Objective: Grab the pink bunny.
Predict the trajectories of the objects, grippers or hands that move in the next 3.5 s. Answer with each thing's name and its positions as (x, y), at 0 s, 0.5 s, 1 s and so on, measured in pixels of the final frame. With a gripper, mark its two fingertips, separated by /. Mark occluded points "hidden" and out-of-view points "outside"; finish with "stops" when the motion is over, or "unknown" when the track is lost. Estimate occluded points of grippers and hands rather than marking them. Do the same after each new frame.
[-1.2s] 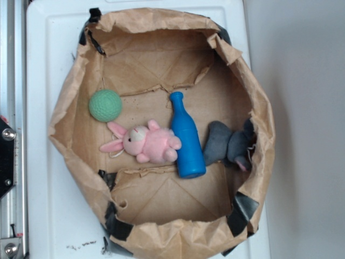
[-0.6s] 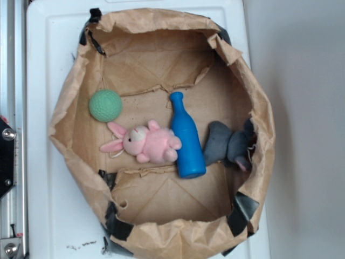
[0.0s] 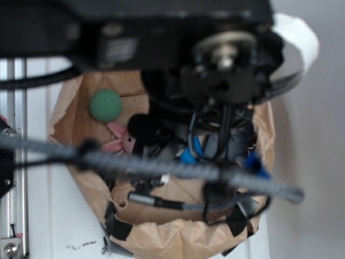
black robot gripper: (152, 174)/(171, 120) (153, 155)/(172, 103) (146, 161)/(162, 107) (138, 166)/(153, 110) (141, 170)/(154, 117) (142, 166)/(152, 125) (137, 156)/(149, 115) (134, 148)/(147, 103)

